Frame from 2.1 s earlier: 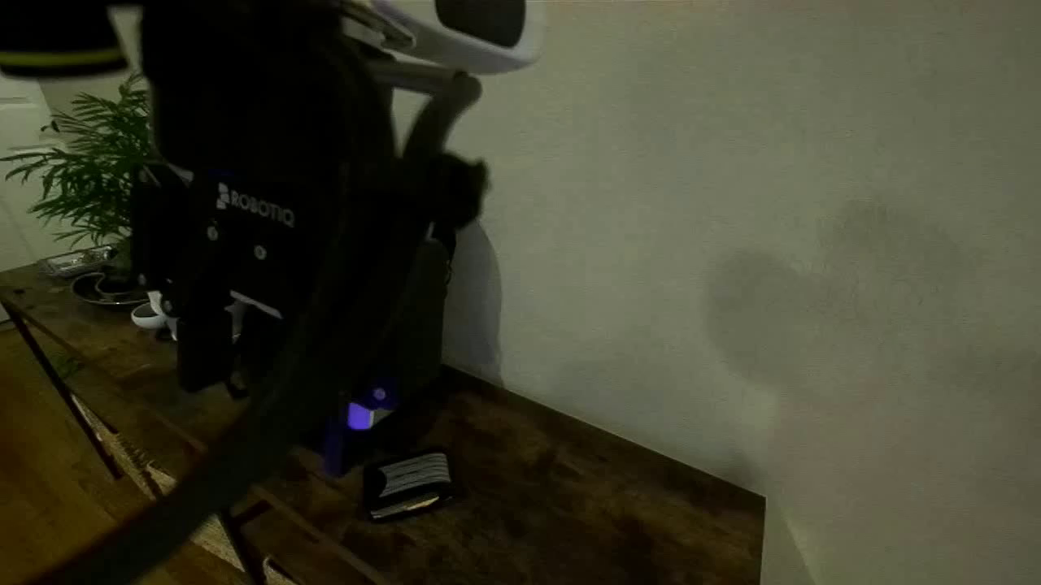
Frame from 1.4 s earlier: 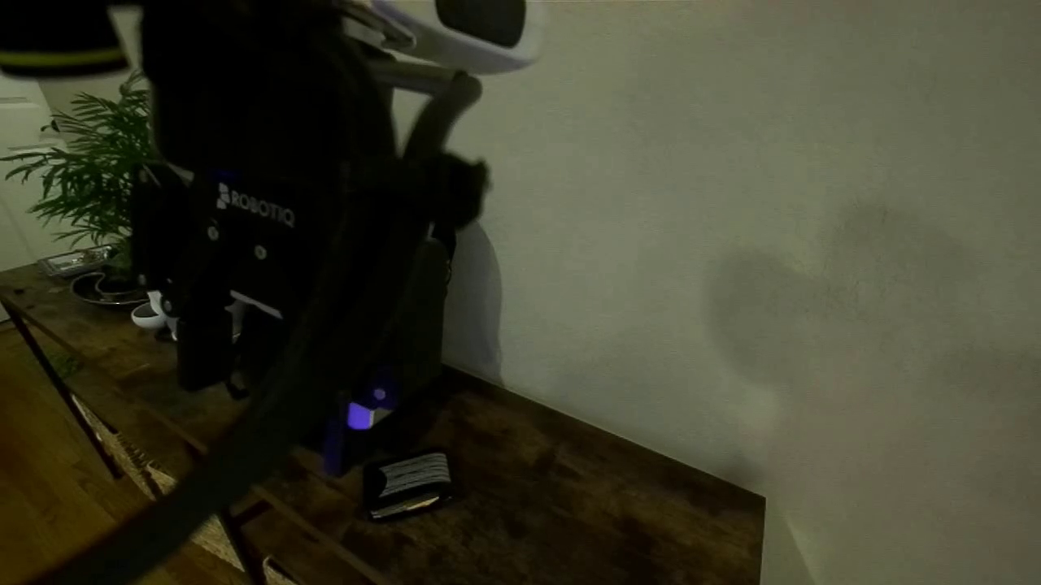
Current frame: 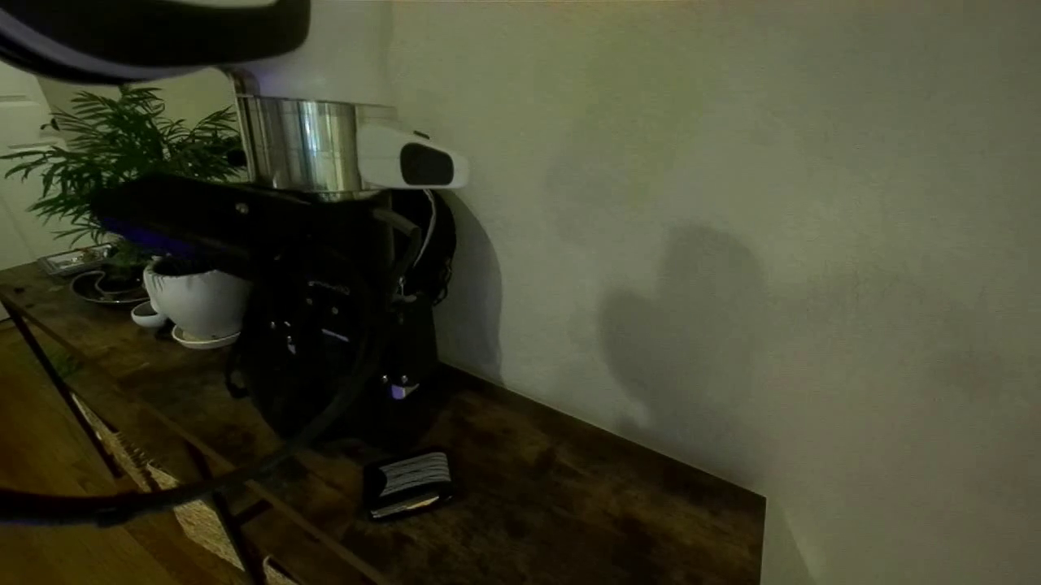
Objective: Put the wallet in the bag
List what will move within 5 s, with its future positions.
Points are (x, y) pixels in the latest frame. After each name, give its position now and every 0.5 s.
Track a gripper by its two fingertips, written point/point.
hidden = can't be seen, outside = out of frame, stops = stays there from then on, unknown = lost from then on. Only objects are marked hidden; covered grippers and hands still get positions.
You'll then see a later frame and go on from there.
gripper: (400, 414)/(323, 381) (401, 417)/(325, 383) (396, 444)/(328, 405) (390, 477)/(335, 433) (387, 482)/(334, 438) (392, 484)/(340, 440) (405, 502)/(360, 455) (399, 490)/(357, 447) (400, 490)/(358, 448) (435, 505)/(397, 461) (458, 518)/(432, 470)

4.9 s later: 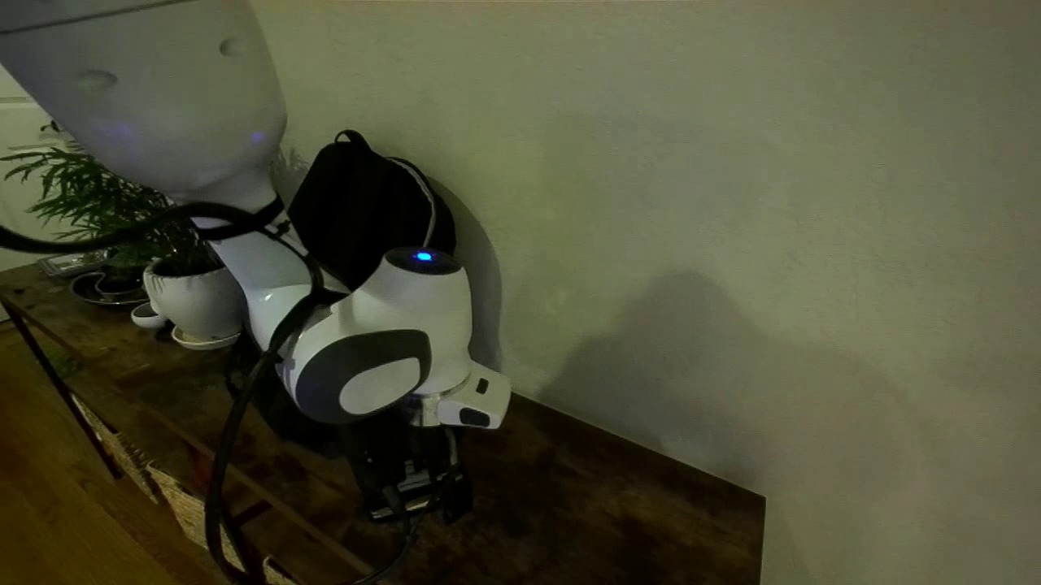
gripper: (454, 518)/(424, 470) (463, 506)/(446, 468) (465, 502)/(453, 471) (458, 503)/(436, 453) (432, 489)/(411, 439) (409, 525)/(391, 470) (403, 545)/(386, 489) (415, 524)/(397, 472) stops

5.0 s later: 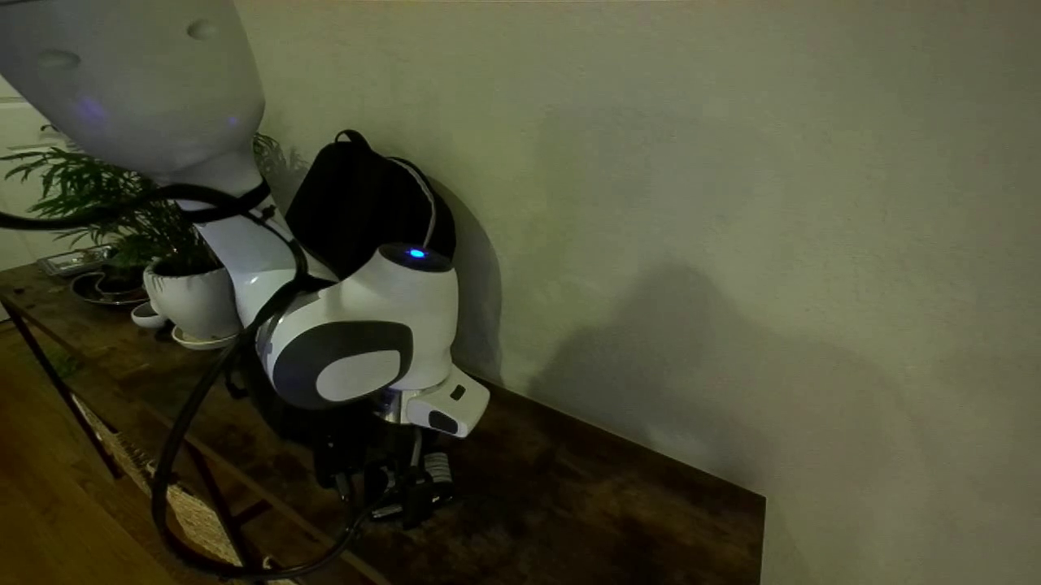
black wallet with grey stripes: (408, 486) (408, 485) (407, 479) (399, 479) (399, 477) (400, 474) (402, 473) (402, 470) (405, 458) (411, 456) (421, 463)
gripper: (414, 524)/(398, 471) (418, 518)/(401, 466) (413, 498)/(404, 462) (429, 503)/(428, 484) (441, 518)/(439, 476) (438, 502)/(433, 443) (435, 520)/(429, 458) (434, 491)/(429, 455) (432, 464)/(431, 458) (439, 457)/(438, 454) (440, 465)/(440, 462)

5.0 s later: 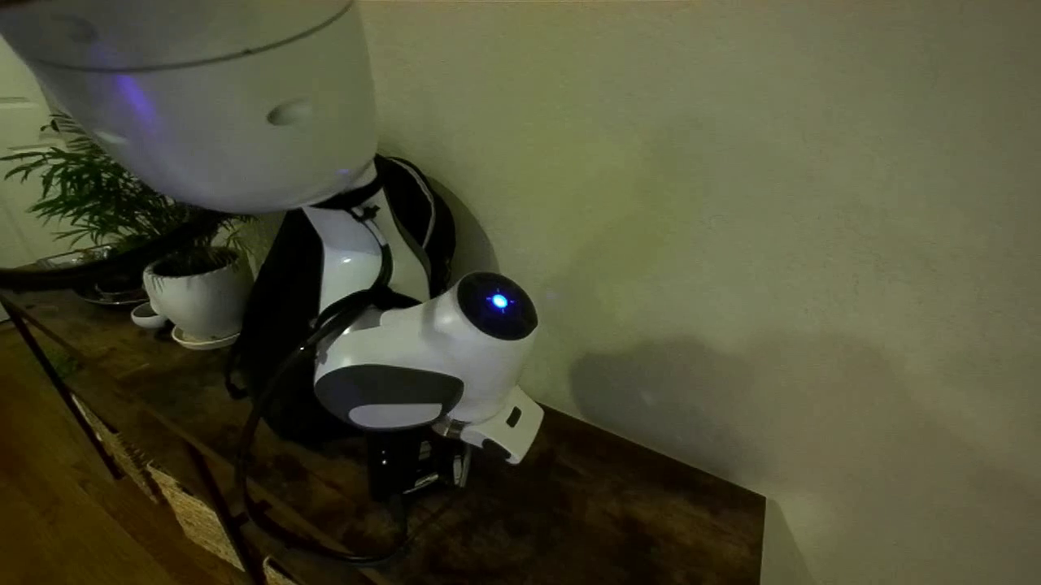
black wallet with grey stripes: (421, 463) (442, 465) (449, 470) (436, 480) (429, 484) (425, 482) stops
gripper: (440, 465)/(440, 462) (449, 437)/(448, 435) (455, 447)/(453, 445) (437, 448)/(435, 446) (451, 451)/(432, 435) (437, 448)/(405, 415) (432, 441)/(399, 404) (423, 456)/(389, 417) stops

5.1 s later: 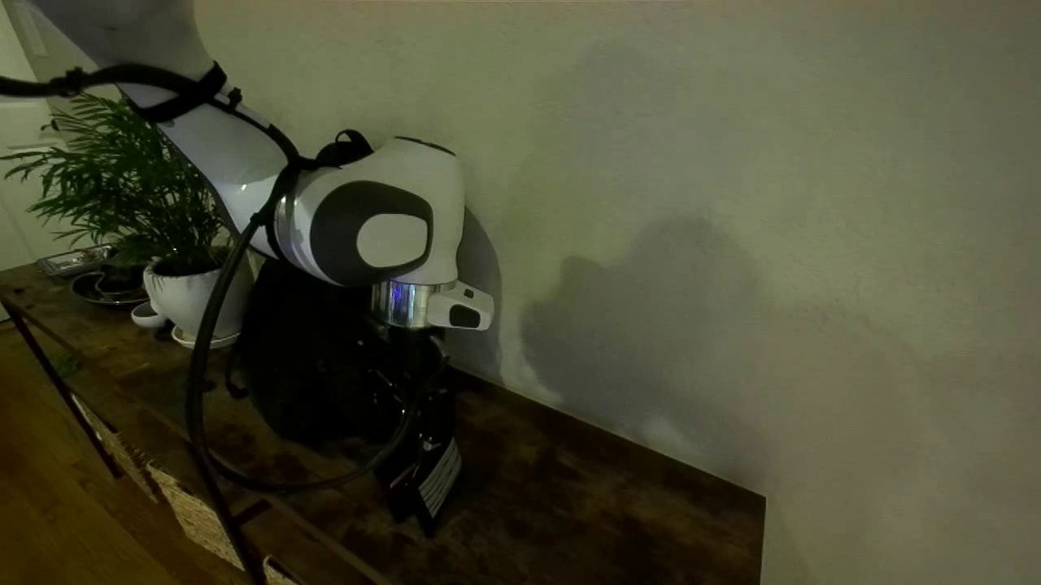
black wallet with grey stripes: (421, 481) (421, 481) (421, 481) (421, 481) (422, 482) (428, 486) (438, 489) (436, 479) (430, 442) (428, 384) (416, 317)
gripper: (427, 460)/(389, 425) (432, 466)/(391, 433) (437, 472)/(394, 441) (447, 482)/(402, 453) (453, 500)/(408, 471) (452, 491)/(422, 473) (450, 488)/(439, 481) (451, 491)/(441, 484) (447, 452)/(436, 445) (441, 392)/(430, 386) (421, 320)/(409, 316)

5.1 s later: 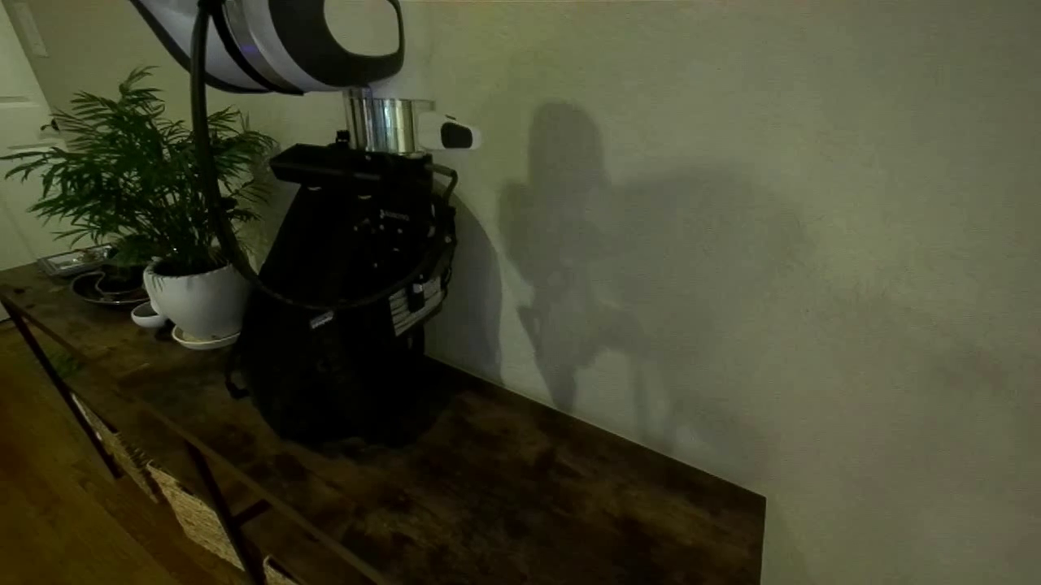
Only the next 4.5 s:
black wallet with grey stripes: (412, 299) (405, 267) (403, 251) (401, 233) (396, 221) (395, 215) (395, 212) (395, 209) hidden hidden
gripper: (419, 307)/(407, 304) (415, 278)/(402, 276) (414, 259)/(401, 257) (412, 241)/(398, 240) (405, 227)/(392, 227) (410, 221)/(397, 222) (419, 227)/(406, 229) (420, 213)/(408, 216) (417, 221)/(405, 222) (433, 238)/(408, 240)

